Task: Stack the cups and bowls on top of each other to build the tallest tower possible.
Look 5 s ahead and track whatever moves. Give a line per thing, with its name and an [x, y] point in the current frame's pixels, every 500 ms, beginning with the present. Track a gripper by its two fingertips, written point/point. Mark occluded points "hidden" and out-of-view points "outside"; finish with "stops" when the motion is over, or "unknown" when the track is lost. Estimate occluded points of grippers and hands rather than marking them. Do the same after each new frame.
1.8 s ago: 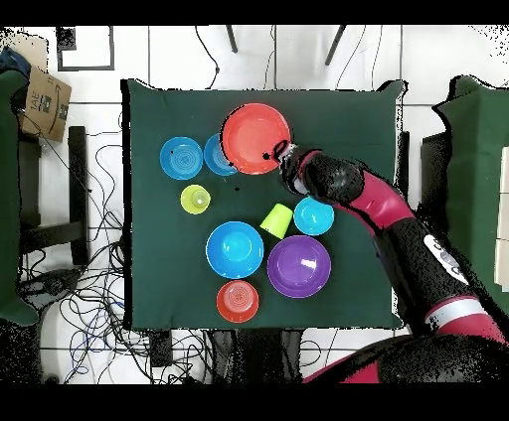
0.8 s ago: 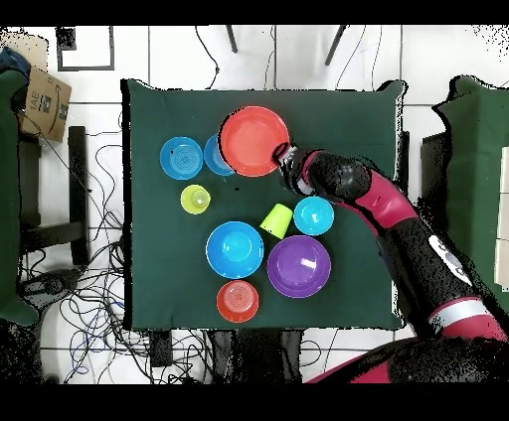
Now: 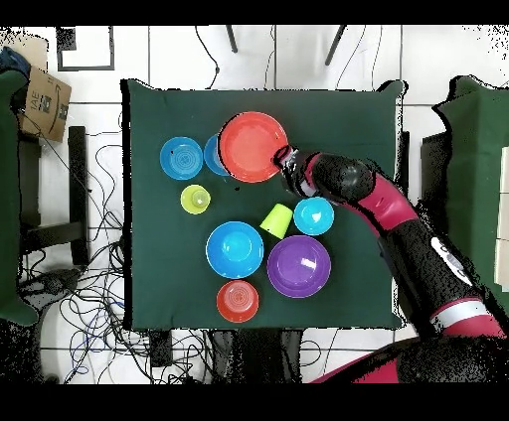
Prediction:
large red bowl: [253, 147] [259, 147] [263, 146] [264, 145] [264, 145] [263, 143] [259, 136] [257, 132] stops
gripper: [274, 160]/[274, 160] [280, 160]/[280, 160] [284, 159]/[284, 159] [285, 159]/[285, 159] [285, 159]/[285, 159] [285, 158]/[285, 158] [279, 153]/[279, 153] stops

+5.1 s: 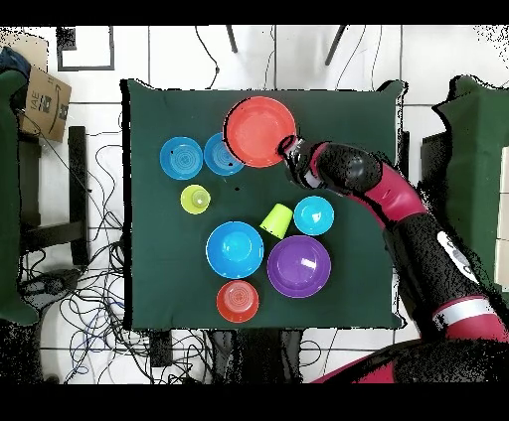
gripper: [279, 150]/[279, 150] [274, 145]/[284, 155] [277, 142]/[287, 152] [280, 140]/[290, 150] [275, 153]/[287, 161] [259, 192]/[275, 197] [271, 210]/[287, 214] [287, 219]/[303, 225] [266, 221]/[281, 229] [246, 215]/[259, 225] [235, 222]/[247, 232]

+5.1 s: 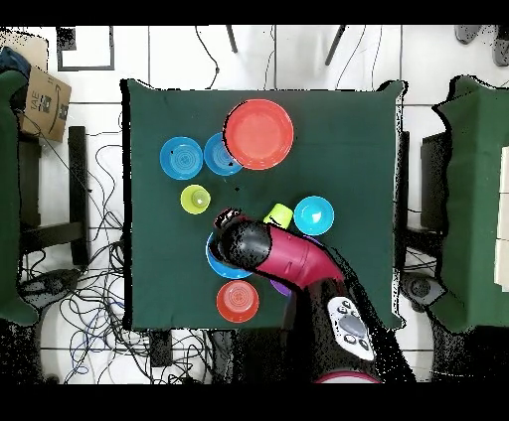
gripper: [233, 218]/[245, 229] [233, 202]/[242, 214] [231, 208]/[240, 220] [235, 220]/[244, 232] [240, 226]/[248, 238] [243, 223]/[251, 235] [242, 220]/[250, 232] [238, 209]/[245, 223] [232, 202]/[239, 216] [225, 202]/[233, 215] [226, 205]/[234, 218]

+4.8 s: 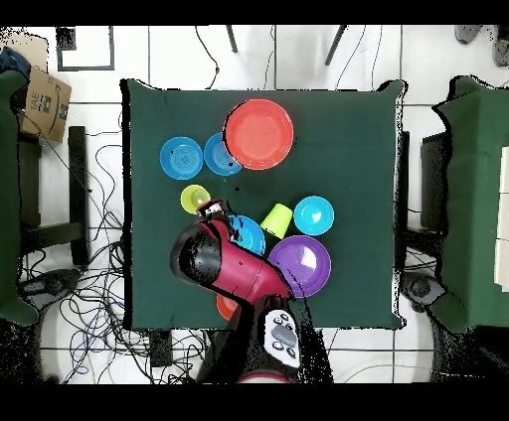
large blue bowl: [237, 243] [237, 243] [237, 243] [237, 243] [237, 243] [237, 243] [239, 247] [251, 249] [259, 248] [254, 253] [242, 259]
purple bowl: [299, 266] [299, 266] [299, 266] [299, 266] [299, 266] [299, 266] [299, 266] [307, 268] [314, 269] stops
lime green cup: [277, 221] [277, 221] [277, 221] [277, 221] [277, 221] [277, 221] [277, 221] [279, 217] [281, 214] [279, 212] [277, 210]
gripper: [226, 204]/[233, 218] [227, 208]/[234, 221] [226, 202]/[234, 215] [221, 199]/[228, 212] [219, 200]/[226, 212] [224, 213]/[231, 226] [235, 220]/[242, 232] [245, 223]/[245, 224] [250, 221]/[251, 222] [238, 230]/[238, 230] [225, 236]/[225, 236]

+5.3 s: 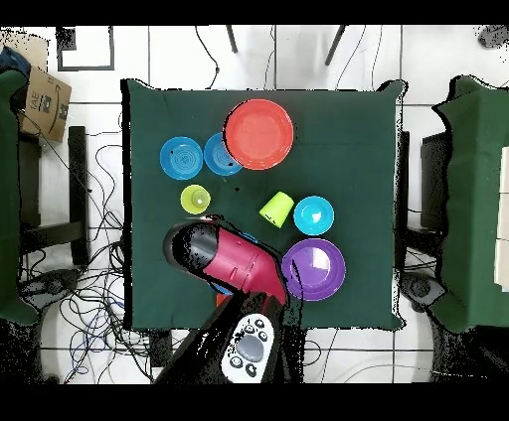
large blue bowl: [234, 262] [236, 252] [241, 240] [243, 227] [250, 211] [261, 211] [269, 213] [270, 207] [269, 190] [265, 176] [261, 159]
gripper: [224, 236]/[224, 236] [226, 224]/[226, 224] [236, 211]/[236, 211] [237, 202]/[237, 202] [244, 182]/[244, 182] [255, 179]/[255, 179] [265, 182]/[265, 182] [265, 177]/[265, 177] [262, 159]/[262, 159] [260, 148]/[260, 148] [256, 123]/[256, 123]

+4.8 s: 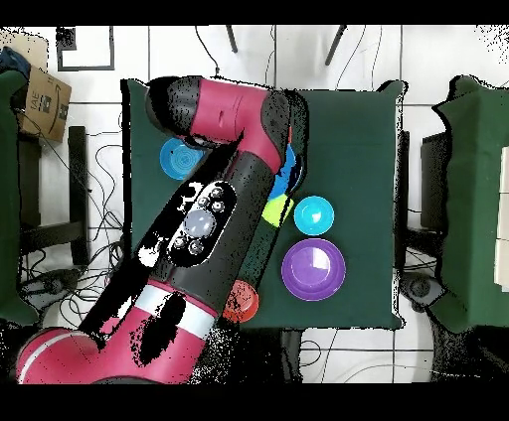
large red bowl: [258, 134] [258, 134] [258, 137] [258, 142] [257, 142] [256, 139] [252, 143] [235, 147] [225, 148] hidden hidden
large blue bowl: [262, 168] [259, 150] [256, 147] [255, 151] [255, 147] [253, 144] [245, 146] hidden hidden [216, 147] [216, 145]
gripper: [258, 133]/[258, 133] [252, 110]/[252, 110] [248, 115]/[248, 115] [245, 123]/[245, 123] [241, 121]/[241, 121] [238, 117]/[238, 117] [234, 116]/[238, 121] [231, 112]/[240, 125] [231, 111]/[240, 123] [233, 106]/[243, 119] [233, 105]/[242, 118]

